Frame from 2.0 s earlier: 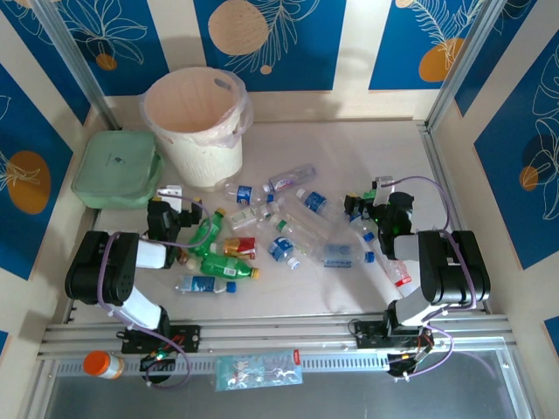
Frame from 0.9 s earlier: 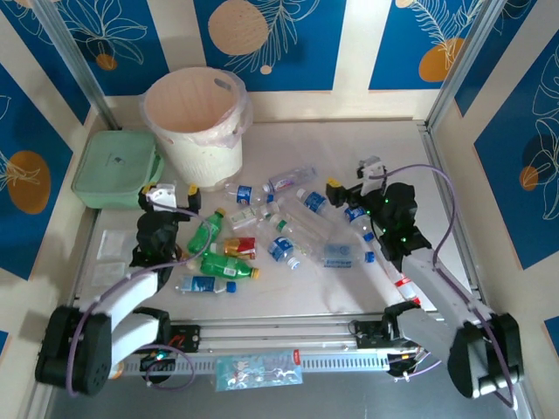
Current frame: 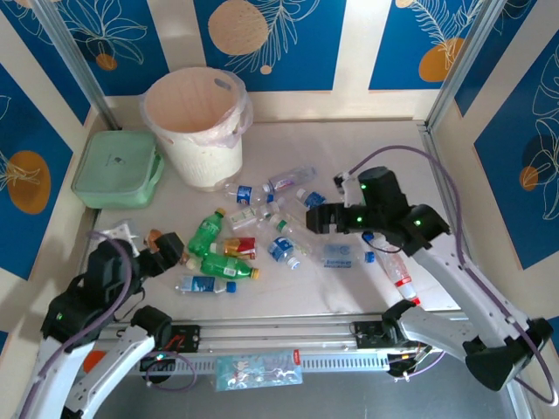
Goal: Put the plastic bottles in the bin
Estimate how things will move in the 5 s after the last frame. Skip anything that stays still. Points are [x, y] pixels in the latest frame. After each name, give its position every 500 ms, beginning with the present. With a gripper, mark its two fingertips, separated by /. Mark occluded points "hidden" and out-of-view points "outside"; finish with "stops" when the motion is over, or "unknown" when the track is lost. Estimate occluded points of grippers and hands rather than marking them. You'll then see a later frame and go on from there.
brown bottle with white cap: [172, 250] [172, 250] [172, 250] [172, 250] [172, 250] [172, 251] [164, 239] [170, 193] [185, 114] [195, 91] [206, 101]
robot's left gripper: [148, 251]/[176, 237] [158, 294]/[189, 275] [154, 288]/[180, 262] [148, 250]/[169, 224] [152, 254]/[171, 231] [156, 257]/[169, 241] [145, 244]/[155, 230] [156, 189]/[168, 178] [174, 74]/[187, 67] [183, 86]/[197, 79] [194, 97]/[210, 91]
robot's right gripper: [307, 218]/[331, 216] [288, 253]/[308, 246] [284, 250]/[305, 243] [286, 243]/[307, 236] [299, 237]/[319, 232] [306, 232]/[327, 226] [308, 227]/[329, 222] [309, 219]/[330, 213] [304, 206]/[324, 199] [309, 208]/[330, 202] [311, 208]/[332, 202]

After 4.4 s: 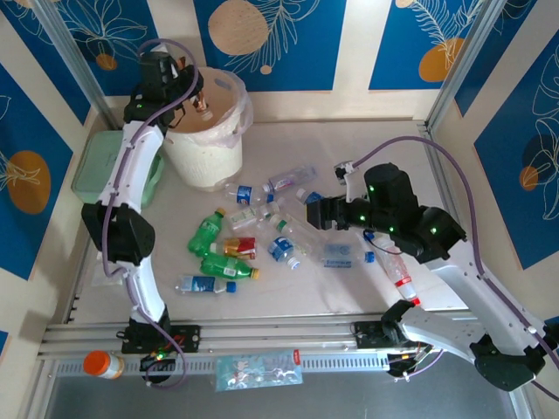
brown bottle with white cap: [193, 89] [205, 99] [207, 112] hidden hidden hidden hidden hidden hidden hidden hidden
clear bottle with teal label and blue cap: [205, 284] [205, 284] [205, 284] [205, 284] [205, 284] [205, 284] [205, 284] [206, 286] [207, 290] [209, 277] [216, 241]
robot's left gripper: [181, 82]/[195, 74] [194, 94]/[208, 89] [195, 106]/[217, 97] [190, 96]/[214, 89] [177, 182]/[194, 168] [158, 282]/[176, 257] [176, 303]/[190, 274] [183, 303]/[195, 276] [187, 303]/[199, 279] [188, 295]/[196, 278] [183, 271]/[192, 258]
robot's right gripper: [307, 208]/[327, 202] [311, 208]/[331, 203] [315, 208]/[336, 201] [319, 212]/[340, 205] [315, 228]/[336, 221] [310, 235]/[331, 229] stops

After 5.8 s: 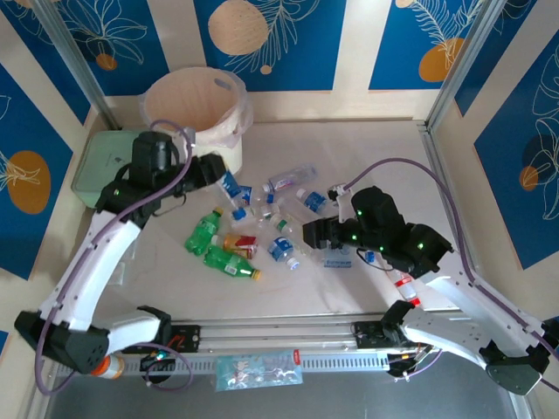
clear bottle with teal label and blue cap: [226, 185] [213, 140] [201, 95] hidden hidden hidden hidden hidden hidden hidden hidden
robot's left gripper: [213, 169]/[225, 165] [195, 97]/[206, 91] [170, 68]/[183, 61] [186, 79]/[199, 76] [192, 104]/[213, 101] [185, 93]/[211, 88] [164, 119]/[190, 110] [183, 212]/[205, 206] [190, 233]/[211, 229] stops
robot's right gripper: [305, 228]/[324, 222] [307, 204]/[325, 200] [299, 186]/[313, 187] [301, 192]/[316, 192] [305, 200]/[321, 200] [311, 204]/[327, 203] [310, 217]/[328, 213] [286, 257]/[304, 246] [267, 252]/[285, 241] stops

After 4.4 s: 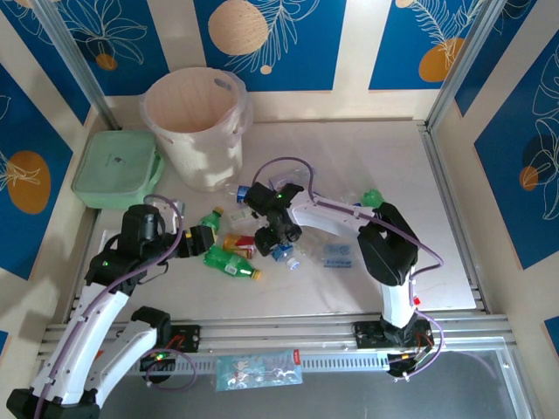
clear bottle with blue label and white cap: [277, 245] [276, 248] [279, 238] [282, 229] [279, 230] [279, 231] [257, 190] [228, 138] [200, 86] [199, 103] hidden
robot's left gripper: [192, 236]/[213, 234] [193, 234]/[214, 232] [194, 234]/[214, 231] [222, 220]/[240, 218] [263, 202]/[273, 206] [286, 204]/[290, 211] [289, 198]/[292, 203] [228, 121]/[239, 121] [180, 70]/[195, 64] [177, 89]/[193, 83] [186, 112]/[212, 104]
robot's right gripper: [269, 249]/[287, 237] [270, 254]/[288, 241] [275, 253]/[290, 243] [275, 237]/[289, 229] [273, 236]/[282, 229] [275, 235]/[282, 229] [282, 231]/[294, 221] [309, 218]/[328, 211] [309, 220]/[329, 214] [305, 216]/[326, 210] [302, 214]/[322, 208]

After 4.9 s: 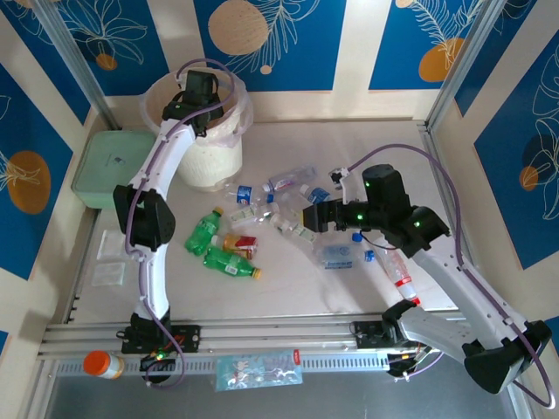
green bottle with yellow cap: [231, 263] [231, 263] [231, 263] [231, 263] [231, 263] [230, 264] [229, 265] [226, 267] [224, 260] [226, 228] [227, 176]
robot's left gripper: [186, 112]/[210, 105] [183, 105]/[212, 97] [174, 109]/[203, 99] [182, 195]/[209, 189] [188, 276]/[205, 255] [208, 271]/[220, 249] [213, 271]/[226, 251] [211, 268]/[221, 253] [209, 265]/[220, 252] [218, 222]/[230, 217] [222, 166]/[237, 166]
robot's right gripper: [302, 215]/[322, 210] [303, 211]/[324, 205] [302, 219]/[322, 213] [294, 233]/[315, 225] [292, 230]/[315, 224] [291, 230]/[314, 224] [290, 230]/[313, 225] [291, 229]/[313, 224] [292, 229]/[314, 223] [290, 228]/[312, 223] [285, 206]/[306, 196]

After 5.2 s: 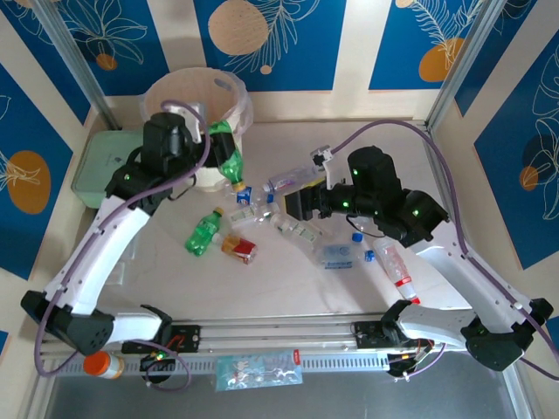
green bottle with yellow cap: [228, 155] [201, 98] [195, 90] [198, 104] hidden hidden hidden hidden hidden hidden hidden
robot's left gripper: [212, 140]/[229, 138] [175, 83]/[192, 75] [172, 75]/[187, 65] [182, 113]/[202, 96] [183, 104]/[205, 85] [185, 100]/[210, 85] [217, 169]/[239, 171] [218, 217]/[239, 220] [220, 222]/[240, 224] stops
robot's right gripper: [285, 198]/[306, 187] [293, 185]/[317, 172] [309, 213]/[335, 204] [328, 217]/[354, 216] [332, 213]/[357, 216] [325, 210]/[347, 212] [322, 208]/[344, 208] [355, 193]/[377, 202] [357, 195]/[379, 202] [353, 203]/[374, 208] [353, 204]/[370, 207]

